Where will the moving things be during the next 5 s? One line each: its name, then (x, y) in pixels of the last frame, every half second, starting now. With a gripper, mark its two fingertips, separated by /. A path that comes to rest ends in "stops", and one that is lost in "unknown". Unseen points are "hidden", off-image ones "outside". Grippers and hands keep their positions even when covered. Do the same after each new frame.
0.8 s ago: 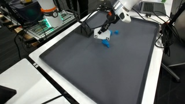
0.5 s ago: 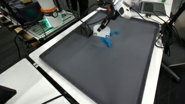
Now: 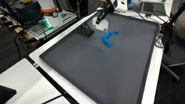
white dough scraper: (100, 24) (99, 20) (98, 19) (97, 18) (95, 21) (92, 24) (90, 27) (89, 28) (88, 29) stops
gripper: (97, 24)/(97, 24) (95, 18)/(96, 17) (93, 15)/(94, 14) (95, 14)/(95, 13) (93, 15)/(93, 15) (92, 18)/(92, 18) (90, 22)/(91, 22) (90, 23)/(90, 23) (90, 25)/(90, 25) (90, 25)/(90, 26) (90, 27)/(90, 27)

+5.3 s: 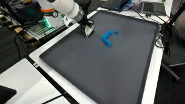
gripper: (90, 27)/(91, 27) (90, 27)/(91, 27) (91, 27)/(91, 27) (91, 27)/(91, 27) (91, 27)/(91, 27) (89, 27)/(92, 28) (87, 27)/(95, 27) (86, 26)/(95, 27) (84, 25)/(94, 25) (83, 21)/(94, 20) (84, 14)/(97, 11)

